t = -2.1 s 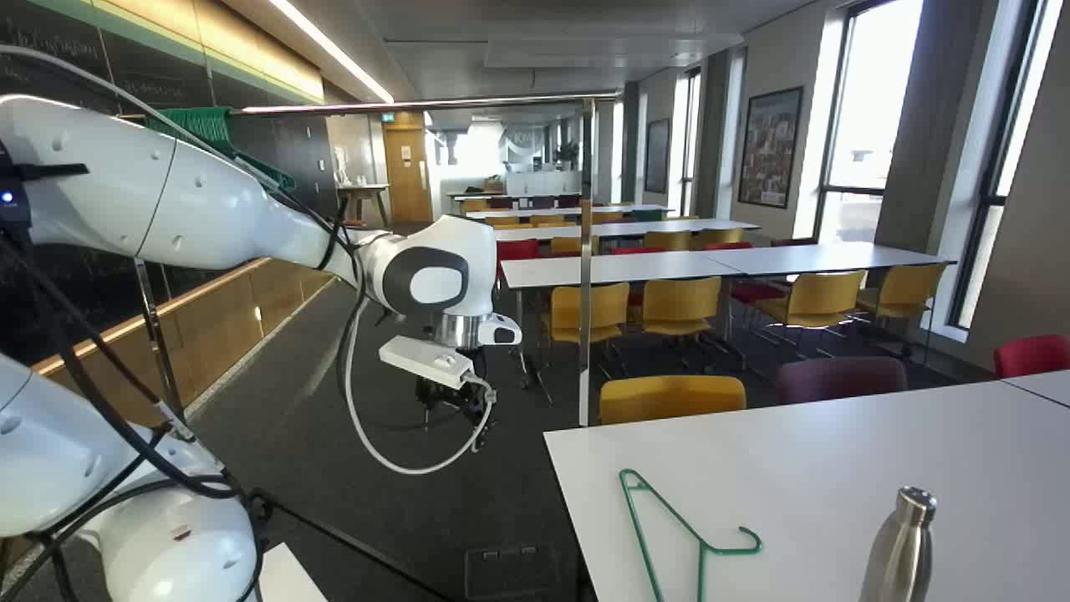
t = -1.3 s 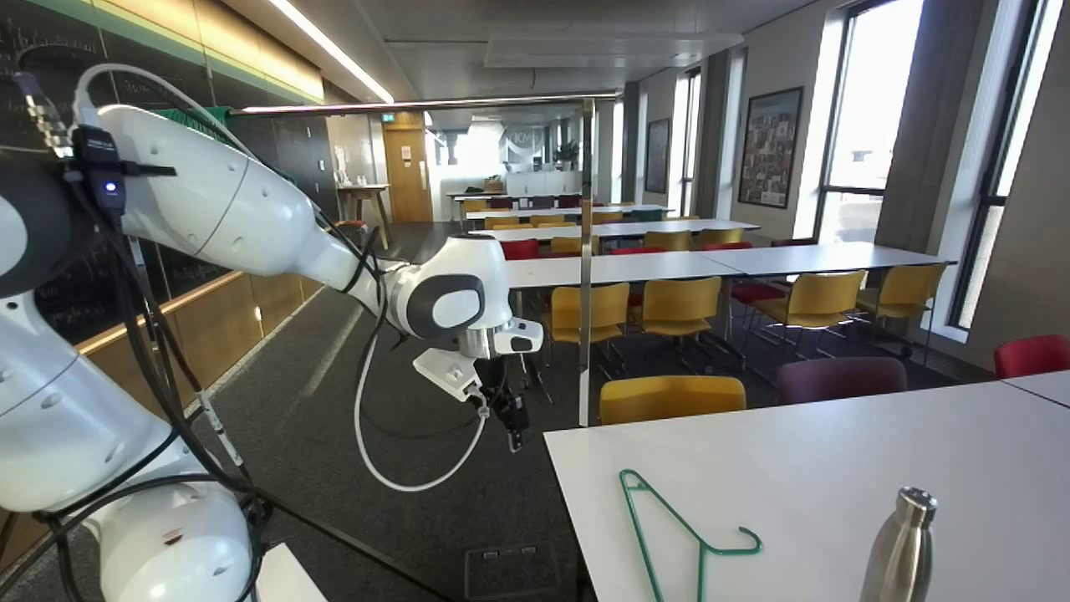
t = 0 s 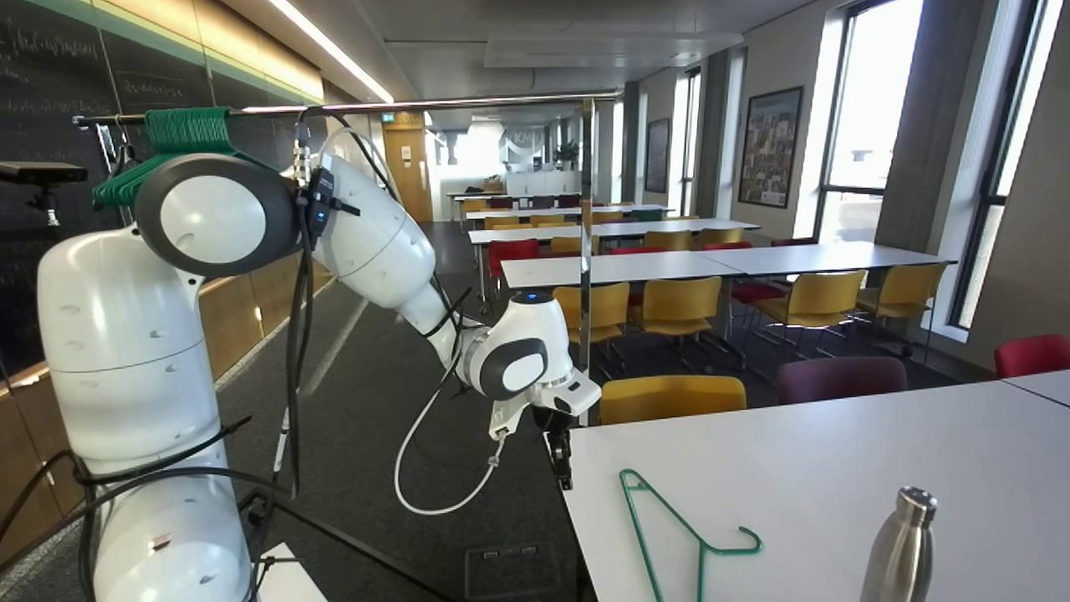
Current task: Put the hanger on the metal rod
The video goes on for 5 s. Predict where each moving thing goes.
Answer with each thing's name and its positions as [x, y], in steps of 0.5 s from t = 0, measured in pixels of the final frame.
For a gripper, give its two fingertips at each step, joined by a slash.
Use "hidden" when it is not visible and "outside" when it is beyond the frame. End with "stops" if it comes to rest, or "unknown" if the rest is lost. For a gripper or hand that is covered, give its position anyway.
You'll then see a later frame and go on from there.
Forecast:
gripper: [569, 488]/[566, 454] [569, 495]/[556, 462] [601, 507]/[570, 480] [611, 520]/[574, 496] [610, 521]/[574, 497] [626, 536]/[589, 512] [627, 538]/[584, 521] [643, 548]/[595, 535] [656, 544]/[607, 532] [657, 543]/[609, 532] [668, 522]/[621, 517]

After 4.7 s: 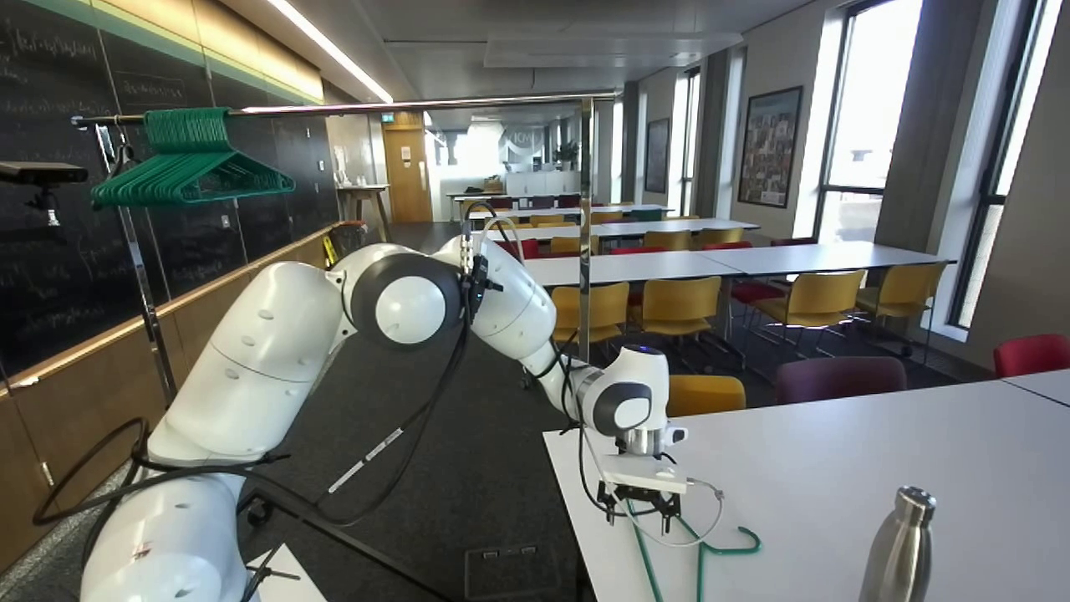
green plastic hanger: [679, 548] [679, 548] [679, 548] [679, 548] [679, 548] [680, 548] [689, 545] [695, 514] [694, 464] [682, 424] [667, 403]
gripper: [663, 533]/[615, 524] [659, 516]/[614, 513] [659, 519]/[616, 519] [662, 526]/[618, 527] [656, 537]/[619, 538] [649, 538]/[637, 539] [647, 540]/[643, 540] [668, 514]/[664, 514] [660, 463]/[656, 465] [653, 429]/[650, 431] [647, 410]/[644, 413]

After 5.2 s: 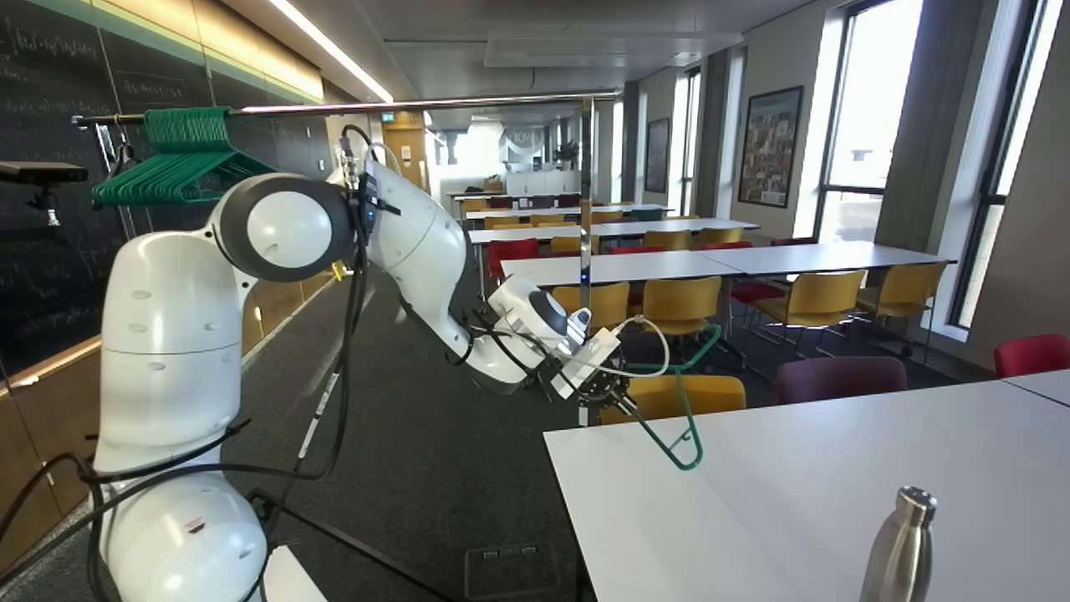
green plastic hanger: [659, 398] [632, 367] [602, 325] [577, 285] [573, 276] [573, 276] [556, 217] [540, 168] [540, 143] [544, 133] [543, 130]
gripper: [634, 408]/[631, 411] [606, 379]/[603, 383] [578, 340]/[575, 343] [552, 299]/[549, 303] [550, 289]/[548, 292] [551, 289]/[549, 292] [544, 244]/[543, 248] [529, 198]/[529, 202] [542, 174]/[542, 178] [548, 165]/[548, 169] [545, 161]/[546, 164]

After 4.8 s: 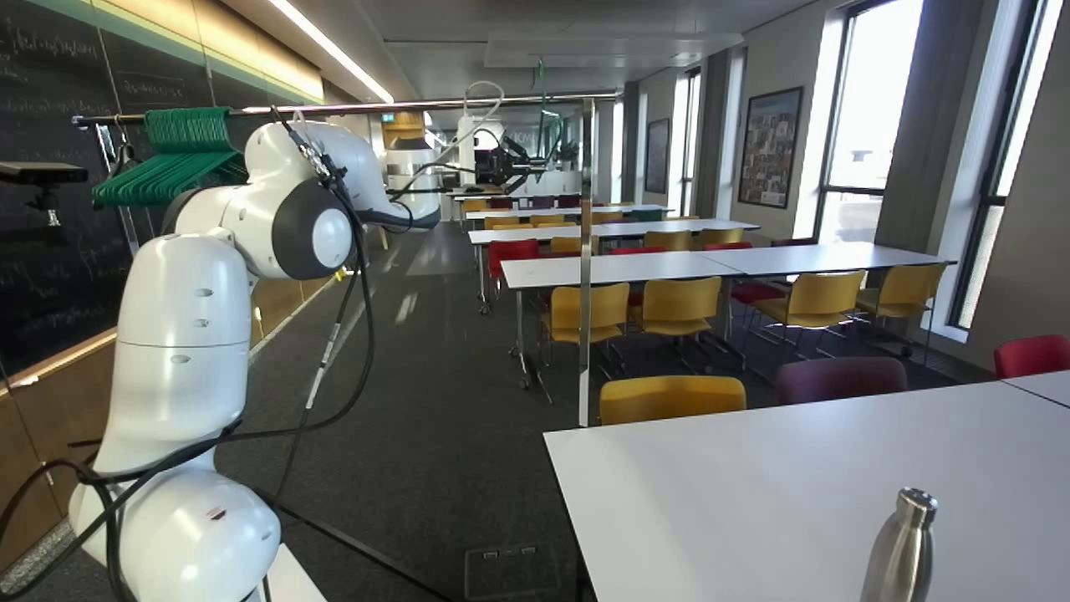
green plastic hanger: [543, 130] [542, 130] [542, 133] [542, 138] [543, 144] [543, 149] [540, 153] [538, 156] [534, 158] [529, 158] [526, 157]
gripper: [547, 162]/[547, 166] [545, 161]/[545, 165] [546, 166]/[546, 169] [547, 171]/[547, 175] [547, 179]/[548, 182] [547, 184]/[547, 188] [540, 186]/[541, 209] [512, 183]/[512, 218] [493, 178]/[489, 213] [481, 201]/[466, 230] [481, 249]/[458, 272]

